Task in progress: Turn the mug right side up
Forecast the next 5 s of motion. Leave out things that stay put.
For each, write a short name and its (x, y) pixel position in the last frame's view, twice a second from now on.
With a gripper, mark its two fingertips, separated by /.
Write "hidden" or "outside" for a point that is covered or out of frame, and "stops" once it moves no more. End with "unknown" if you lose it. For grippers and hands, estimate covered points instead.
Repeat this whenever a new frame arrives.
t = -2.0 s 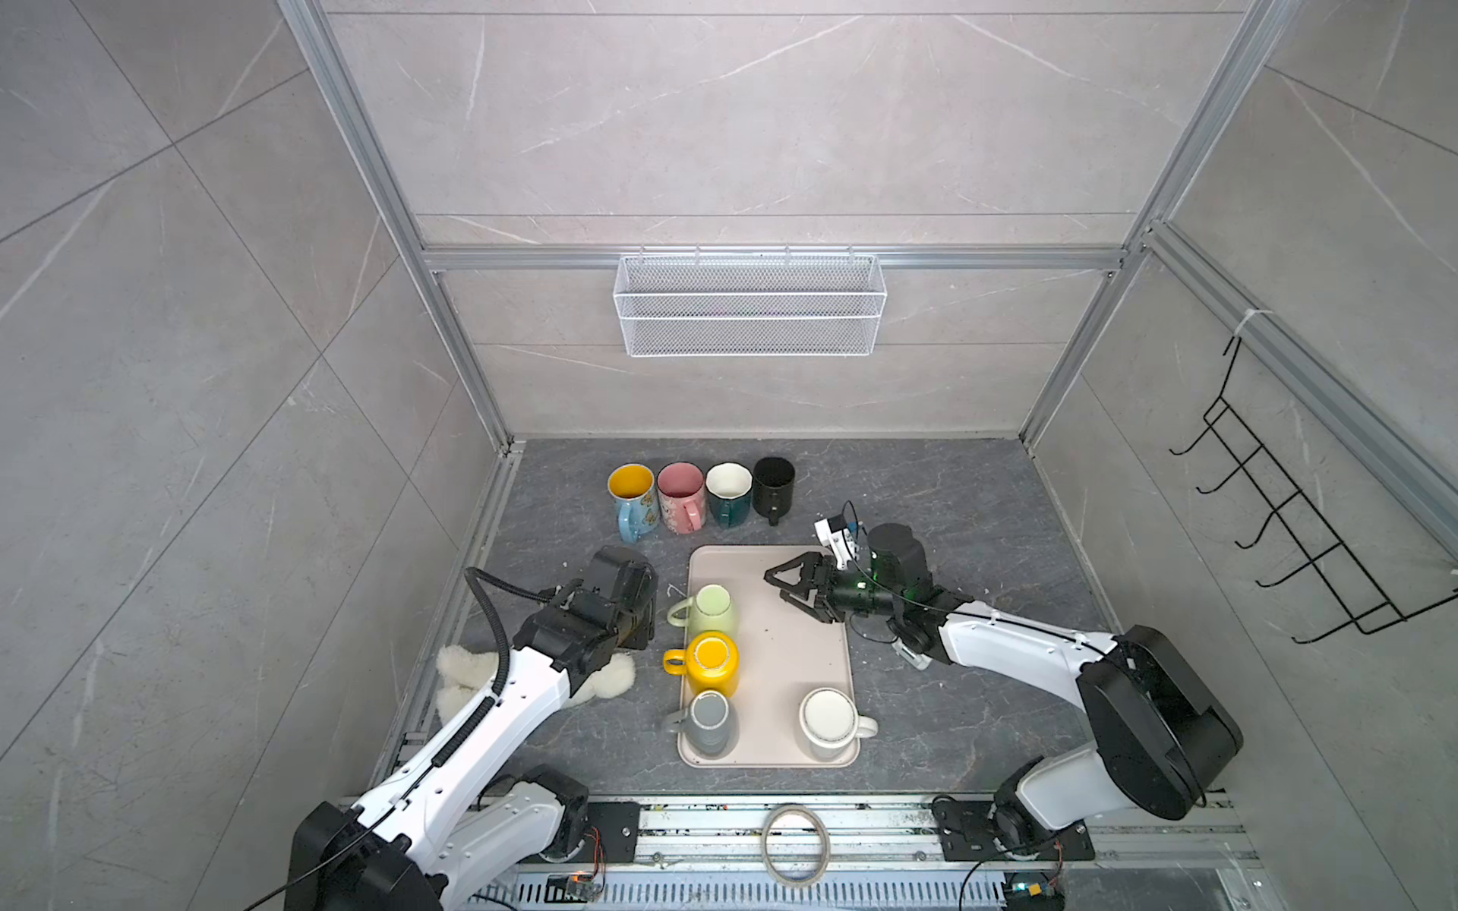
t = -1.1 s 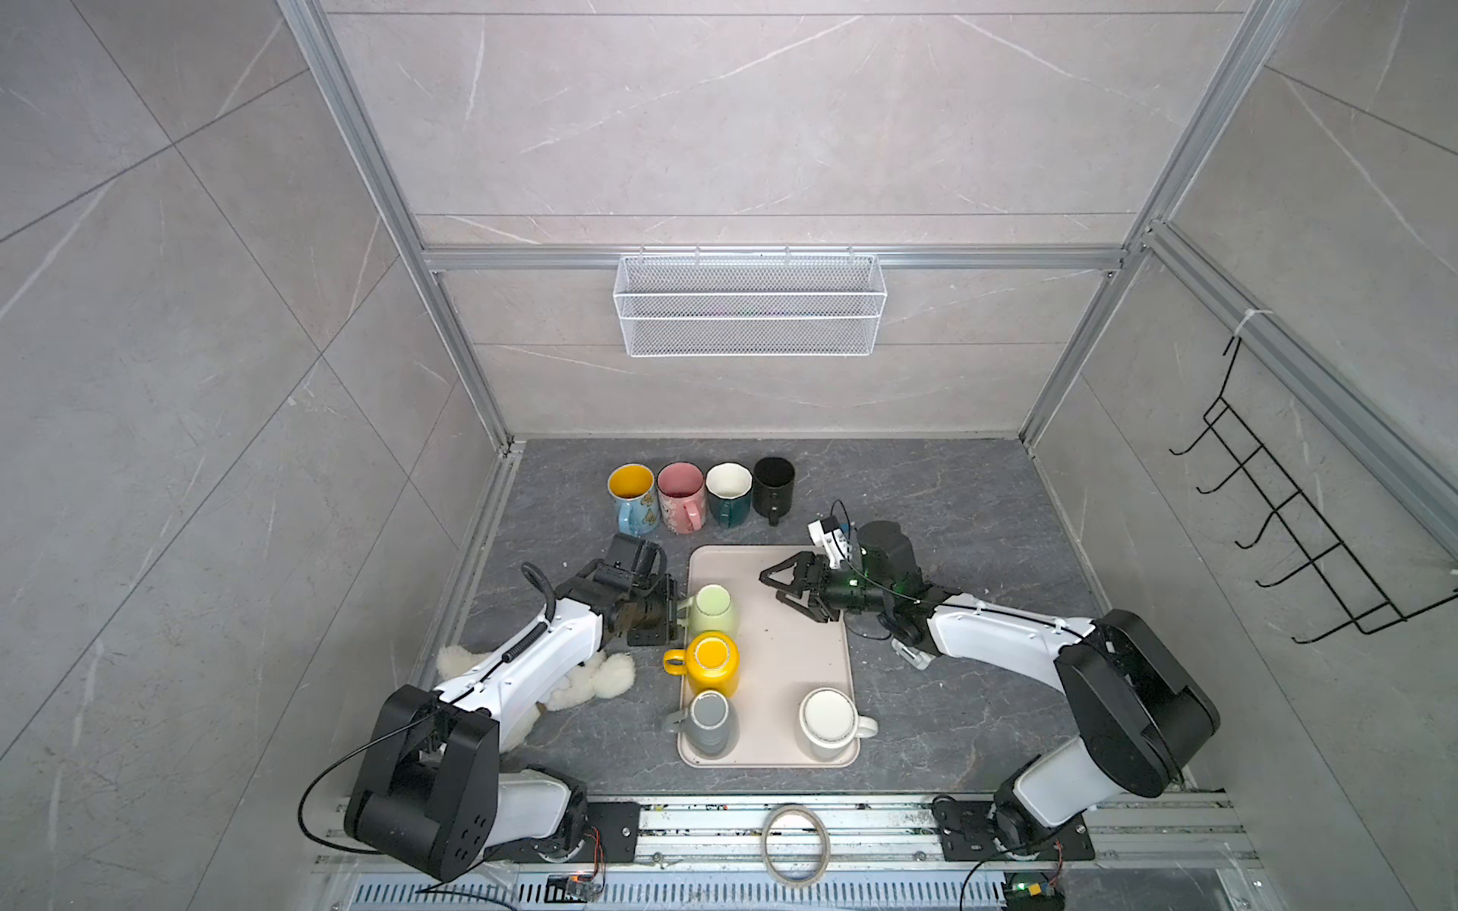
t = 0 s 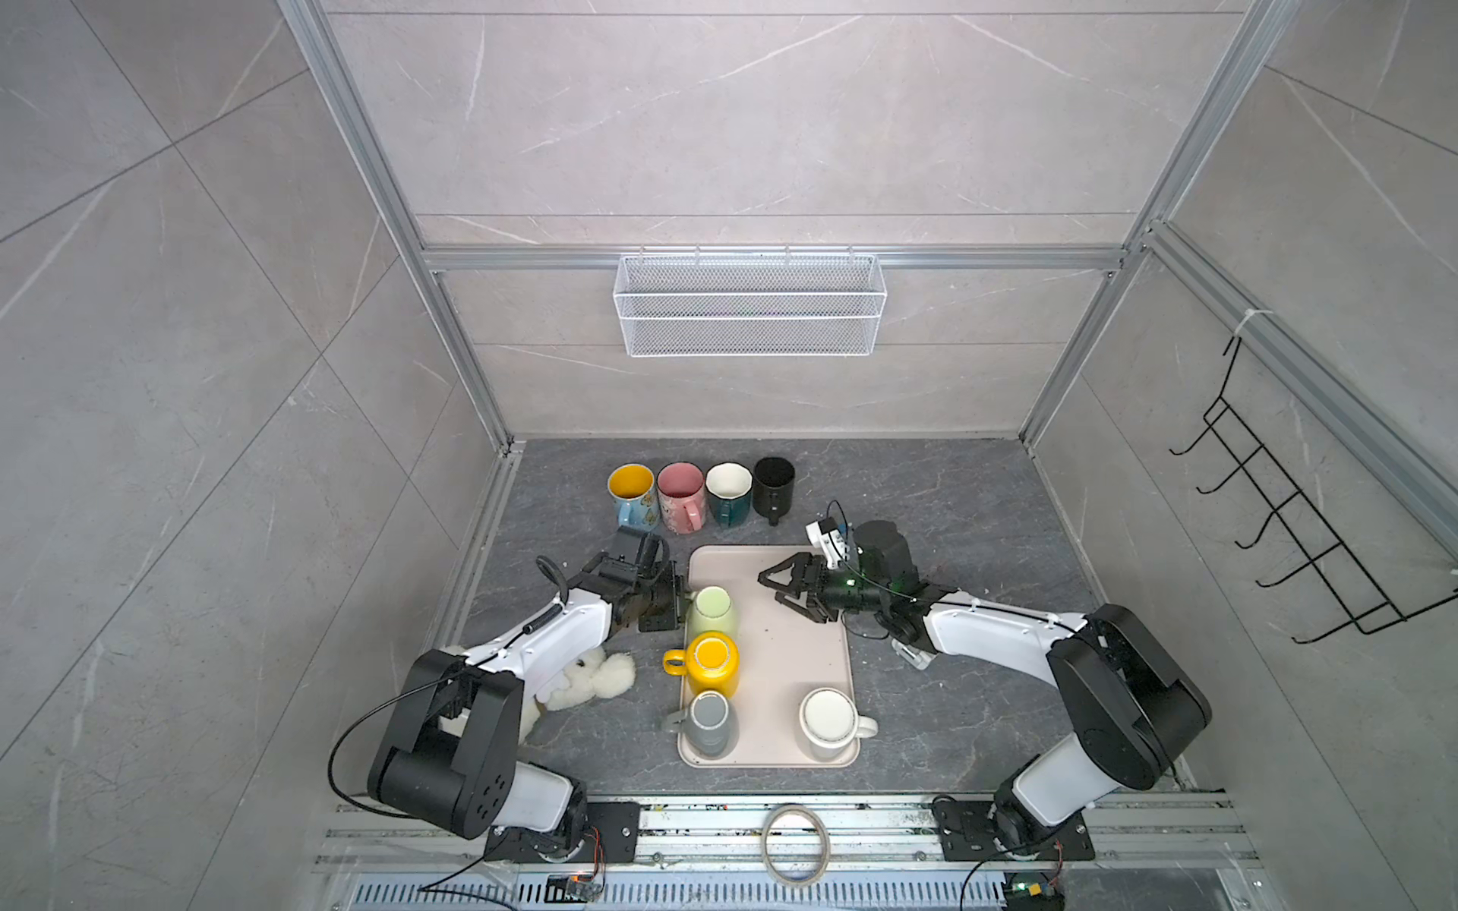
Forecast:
light green mug: (708, 610) (712, 604) (715, 592) (704, 572) (720, 537) (727, 534) (736, 522) (744, 517) (753, 524) (762, 530) (767, 533)
left gripper: (688, 594)/(686, 619) (695, 587)/(692, 598) (706, 563)/(702, 574) (697, 542)/(693, 553) (731, 549)/(727, 556) (756, 542)/(751, 546) (773, 528)/(766, 532) (779, 529)/(773, 534) (786, 543)/(779, 548) (792, 557)/(786, 562) (795, 564)/(788, 569)
right gripper: (756, 576)/(777, 599) (756, 576)/(777, 599) (756, 576)/(777, 599) (759, 576)/(777, 599) (761, 574)/(781, 592) (783, 552)/(793, 563) (802, 524)/(809, 534) (805, 515)/(812, 526) (801, 526)/(809, 539) (797, 537)/(806, 551) (793, 545)/(802, 559)

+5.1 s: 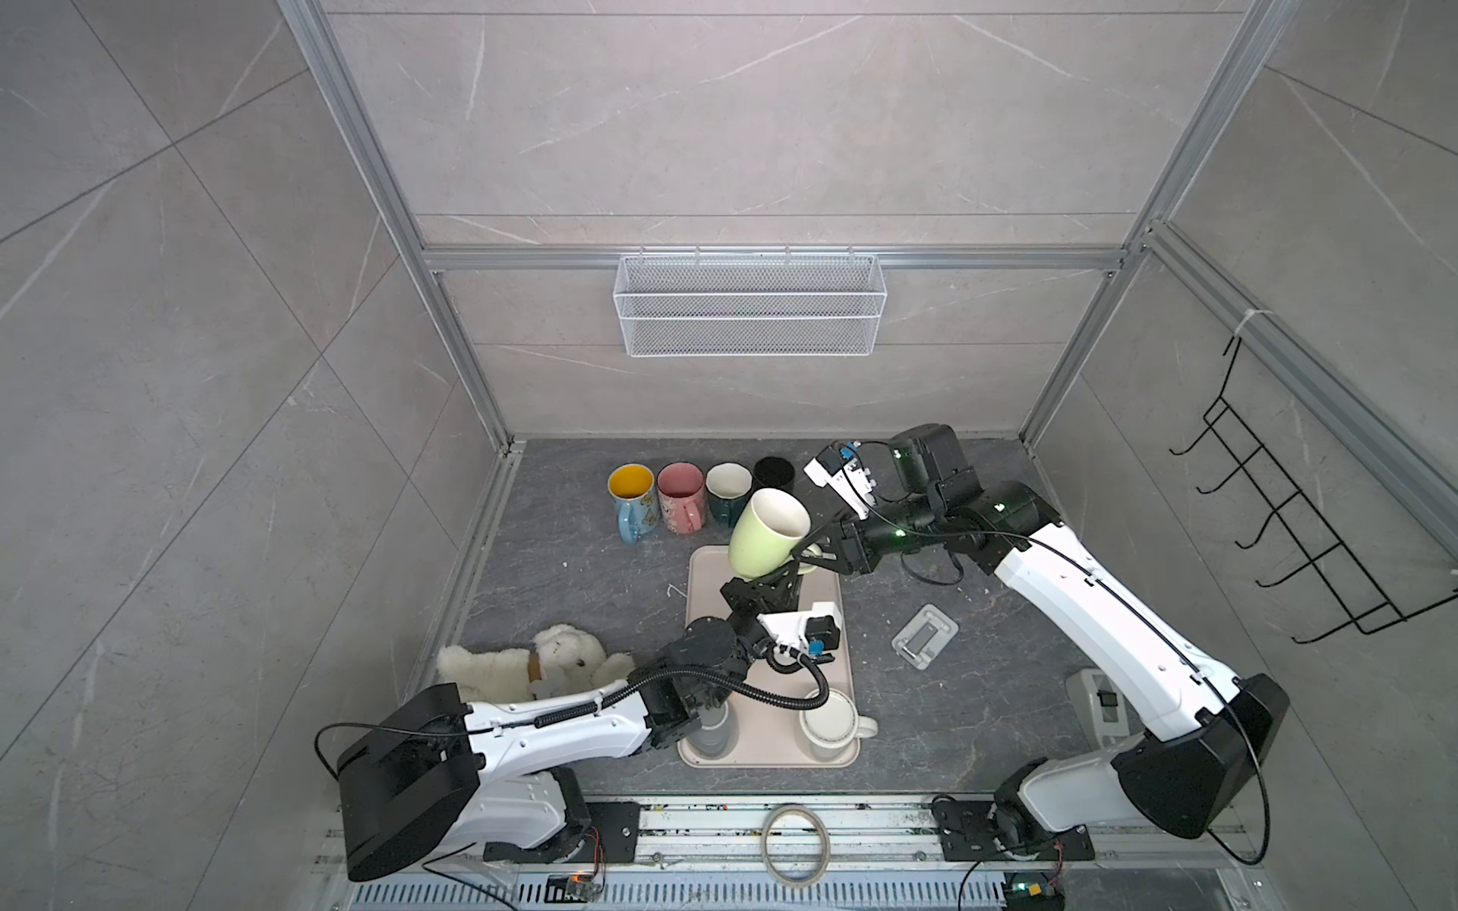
light green mug: (768, 533) (770, 533) (774, 532) (792, 523) (814, 508) (828, 506) (832, 495) (826, 486) stops
left gripper: (795, 565)/(788, 569) (795, 565)/(788, 569) (799, 566)/(787, 559) (800, 568)/(778, 534) (775, 551)/(747, 520) (709, 507)/(679, 481) (663, 516)/(625, 491) (653, 522)/(619, 500) stops
right gripper: (793, 547)/(802, 560) (791, 553)/(797, 563) (796, 552)/(800, 561) (808, 544)/(813, 553) (823, 530)/(828, 537) (835, 524)/(840, 532) (828, 513)/(835, 519) (822, 505)/(828, 509) (817, 501)/(824, 505) stops

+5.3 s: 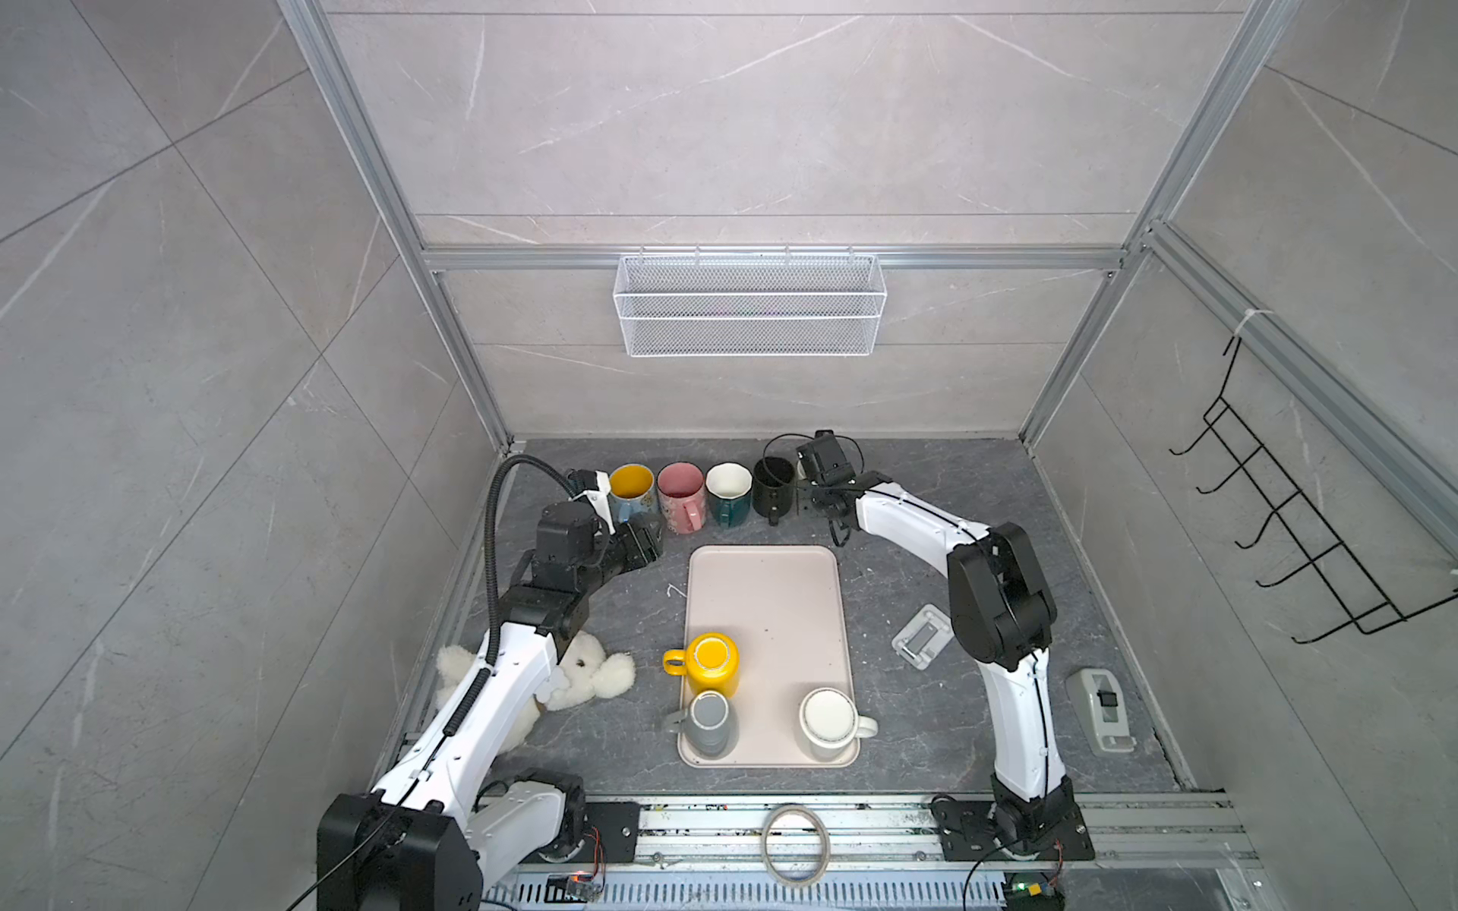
yellow mug: (708, 663) (708, 663) (708, 663) (708, 663) (708, 663) (708, 663) (708, 663) (712, 657) (717, 650) (723, 620) (723, 573)
left gripper: (649, 528)/(617, 506) (647, 544)/(621, 552) (645, 559)/(626, 599) (630, 598)/(629, 647) (630, 623)/(637, 679) (652, 622)/(655, 679) (669, 629)/(669, 673) (678, 632)/(677, 660) (686, 633)/(684, 645) (695, 602)/(693, 613) (695, 553)/(693, 564)
right gripper: (809, 499)/(829, 501) (815, 511)/(833, 518) (821, 524)/(838, 534) (824, 534)/(840, 545) (823, 541)/(839, 553) (821, 544)/(836, 555) (818, 548)/(834, 559) stops

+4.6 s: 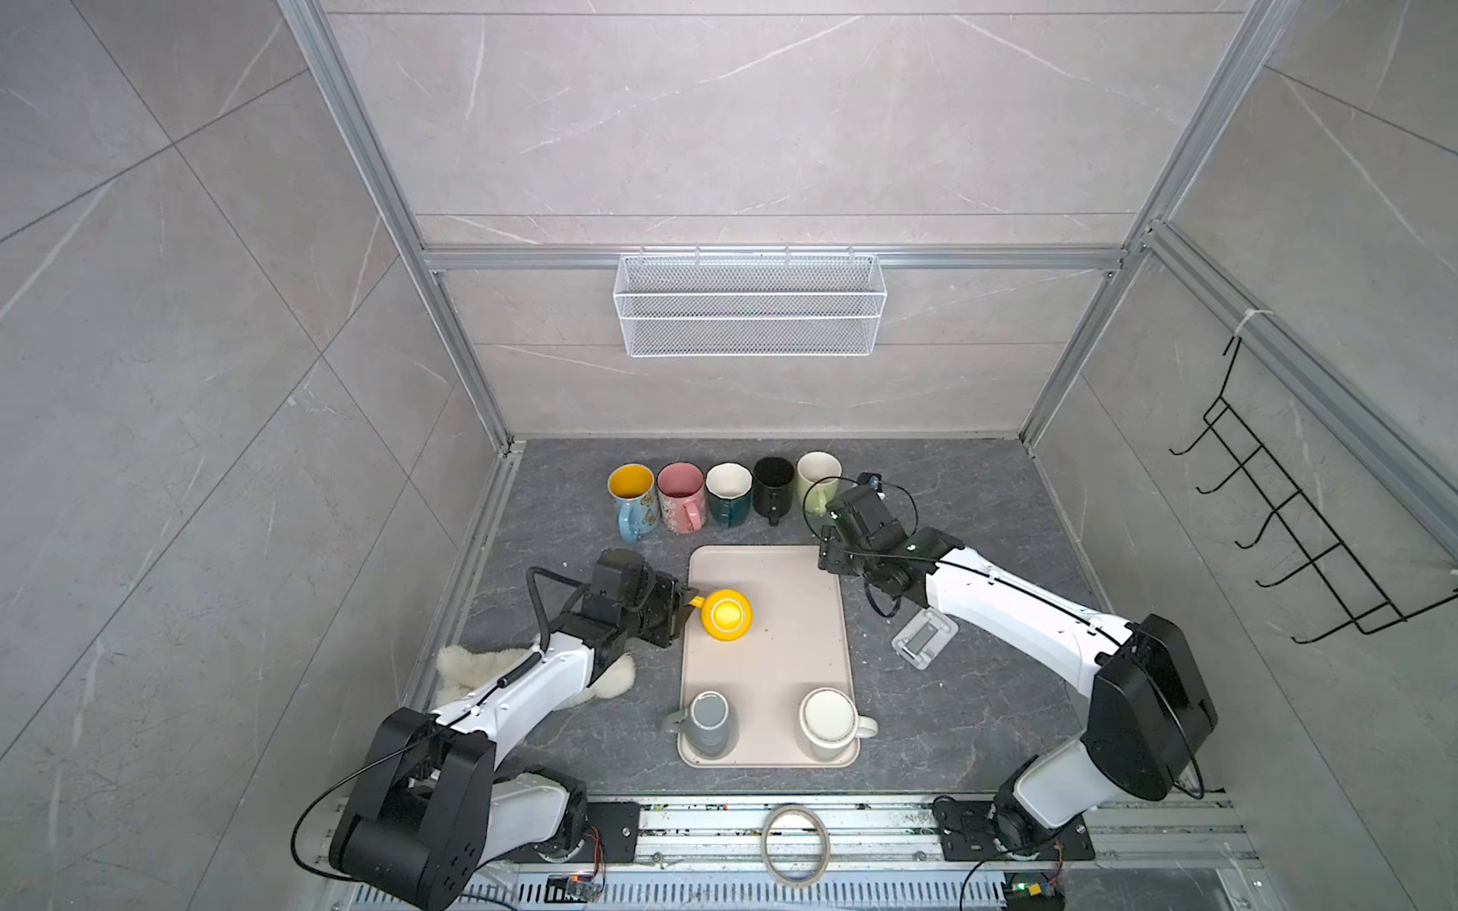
yellow mug: (724, 613) (722, 563) (724, 564) (726, 565) (727, 543) (732, 503) (738, 465) (754, 465) (763, 465) stops
left gripper: (697, 594)/(695, 606) (695, 542)/(693, 553) (707, 556)/(703, 564) (719, 570)/(713, 576) (741, 554)/(734, 557) (750, 517)/(743, 522) (770, 485)/(761, 490) (781, 492)/(772, 494) (791, 496)/(781, 499) (791, 496)/(781, 499) (802, 501)/(781, 499)
right gripper: (820, 556)/(836, 567) (822, 556)/(836, 567) (820, 542)/(833, 557) (818, 528)/(830, 547) (804, 504)/(816, 523) (781, 481)/(792, 499) (781, 467)/(791, 487) (779, 471)/(791, 490) (784, 474)/(795, 492) (788, 478)/(797, 492) (795, 483)/(802, 492)

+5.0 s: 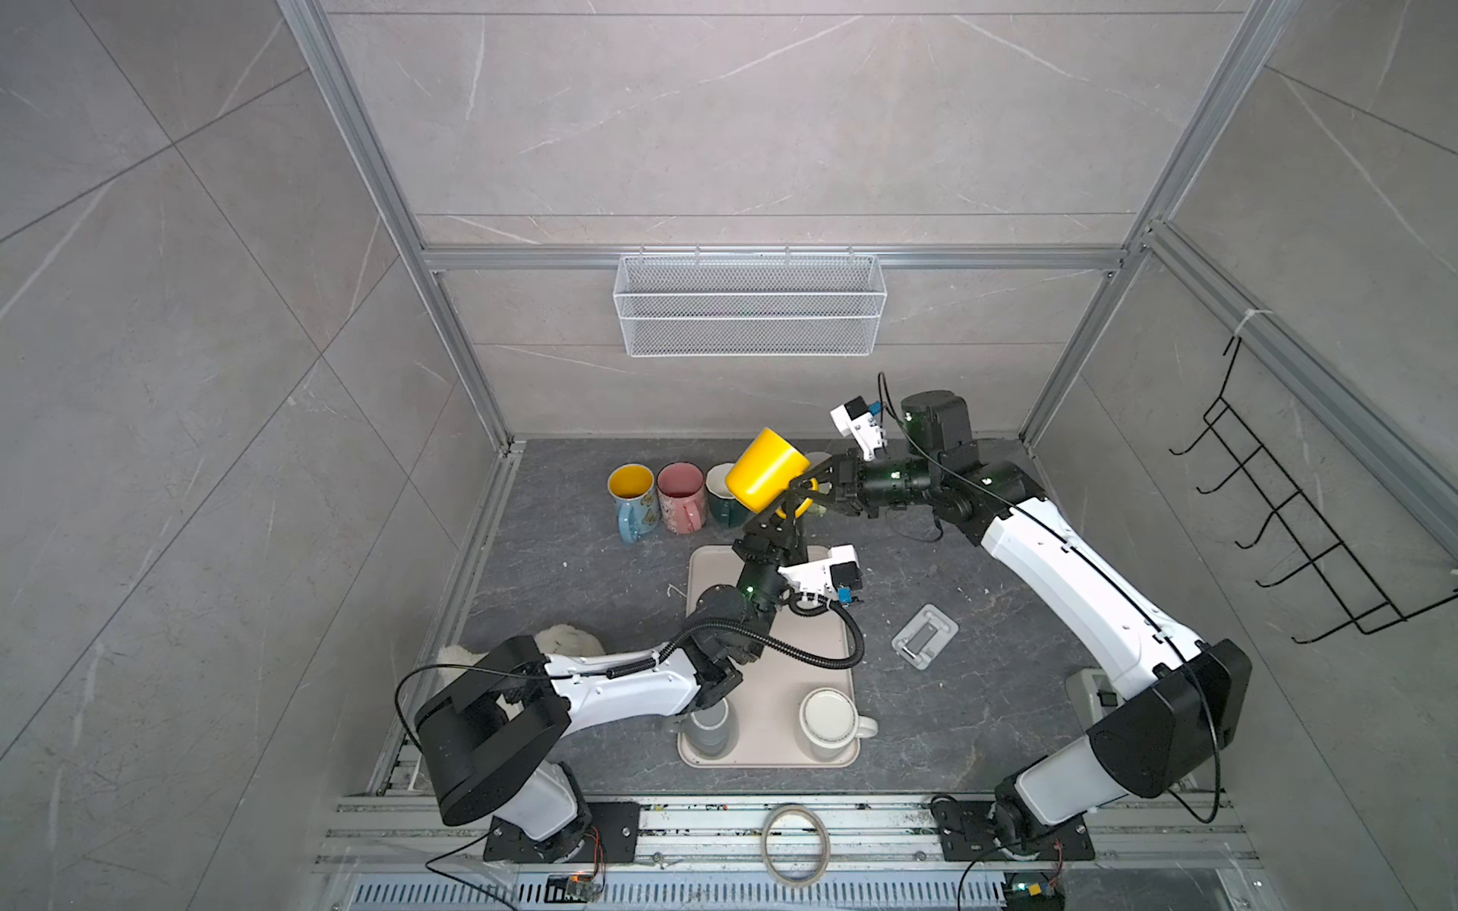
yellow mug: (770, 471) (784, 474) (834, 470) (865, 488) (872, 509) stops
left gripper: (802, 501)/(781, 499) (809, 512)/(784, 487) (776, 498)/(756, 480) (736, 488)/(718, 468) (700, 500)/(678, 472) (691, 504)/(662, 473) (687, 507)/(653, 475) (682, 509)/(647, 477) (678, 512)/(643, 480) stops
right gripper: (795, 483)/(802, 492) (806, 485)/(813, 494) (849, 483)/(856, 492) (877, 500)/(883, 509) (882, 521)/(889, 530) (875, 520)/(882, 527) (870, 522)/(877, 529) (865, 525)/(872, 532) (861, 527)/(869, 533) stops

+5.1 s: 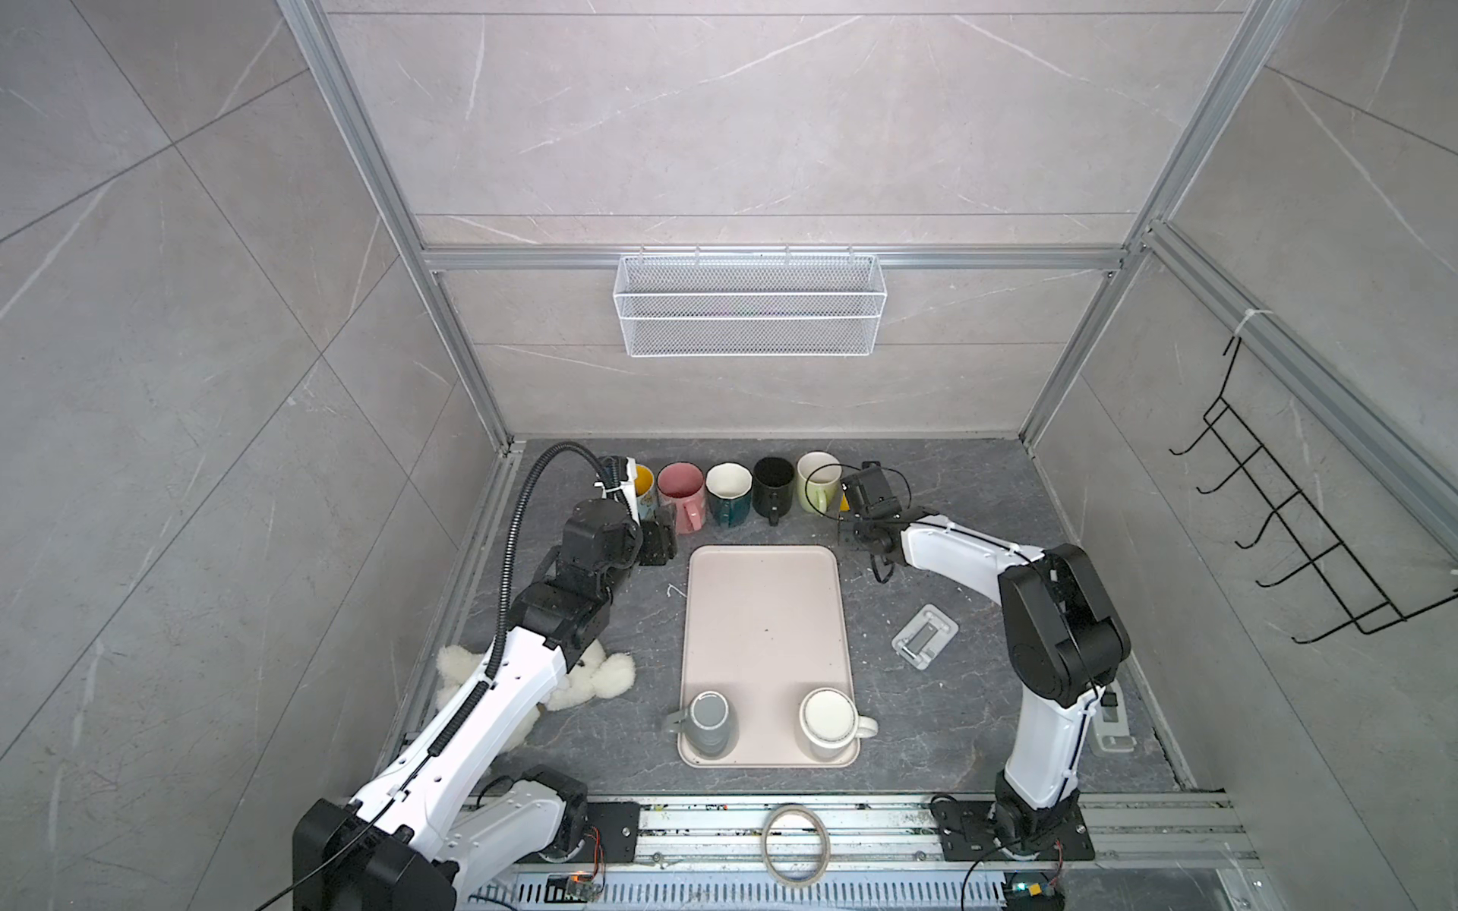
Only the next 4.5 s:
white mug: (829, 722) (829, 722) (829, 722) (829, 722) (829, 722) (829, 722) (826, 722) (819, 721) (808, 716) (801, 713)
left gripper: (670, 522)/(636, 490) (665, 524)/(631, 492) (665, 533)/(631, 501) (663, 541)/(629, 509) (662, 544)/(628, 512) (661, 546)/(627, 514) stops
right gripper: (854, 531)/(868, 535) (852, 533)/(870, 542) (848, 535)/(866, 556) (842, 615)/(862, 637) (846, 654)/(868, 680) (852, 683)/(876, 713) (852, 698)/(877, 733) (842, 695)/(867, 735) (827, 680)/(852, 715) (816, 675)/(838, 706)

